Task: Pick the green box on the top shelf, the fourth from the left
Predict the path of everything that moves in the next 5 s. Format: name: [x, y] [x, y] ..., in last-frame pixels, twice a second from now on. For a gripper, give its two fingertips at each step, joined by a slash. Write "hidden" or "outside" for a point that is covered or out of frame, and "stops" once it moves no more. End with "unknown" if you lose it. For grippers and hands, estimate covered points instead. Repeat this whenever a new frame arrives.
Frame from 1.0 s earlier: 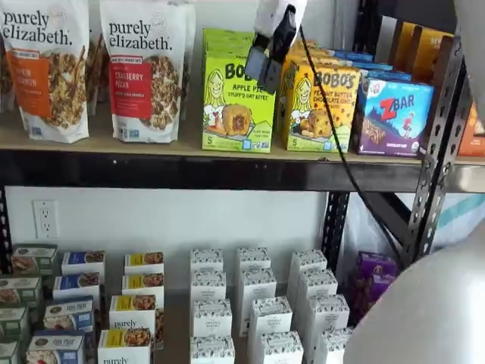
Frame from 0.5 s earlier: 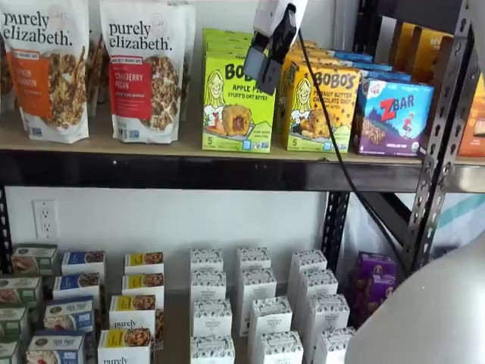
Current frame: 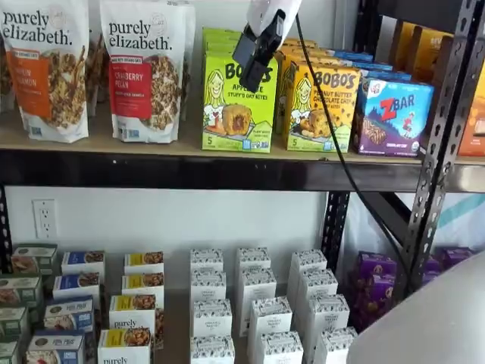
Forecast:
black two-finger gripper: [248, 87]/[239, 61] [239, 84]/[236, 52] [240, 84]/[237, 53] [240, 79]/[238, 46] [238, 76]/[237, 44] [238, 74]/[237, 43] [243, 74]/[240, 44] [247, 74]/[243, 46] [251, 76]/[245, 49] [255, 80]/[247, 53] [256, 85]/[248, 57]

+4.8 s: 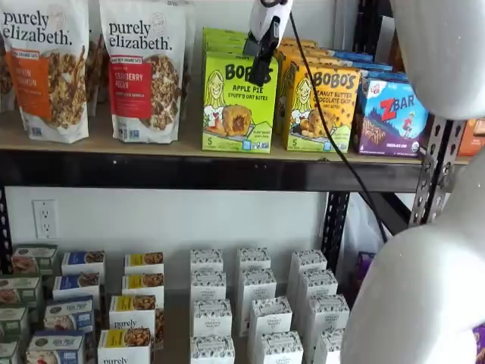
black two-finger gripper: [257, 83]/[249, 55] [256, 88]/[248, 60] [255, 93]/[247, 65] [254, 97]/[247, 68] [253, 97]/[247, 69] [252, 97]/[247, 70] [252, 97]/[247, 71] [250, 97]/[246, 76] [249, 97]/[246, 78] [250, 94]/[247, 76] [253, 91]/[250, 73]

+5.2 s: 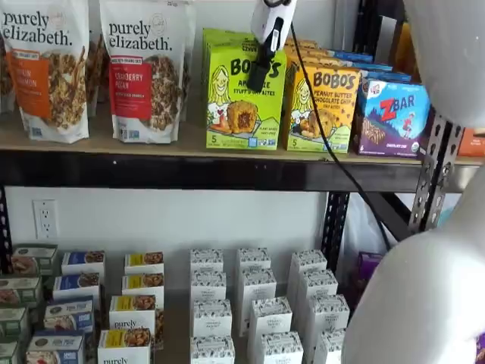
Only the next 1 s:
green Bobo's apple pie box: [245, 96] [252, 99] [258, 102]
black two-finger gripper: [255, 89]/[252, 71] [261, 91]/[258, 73] [268, 93]/[264, 75]

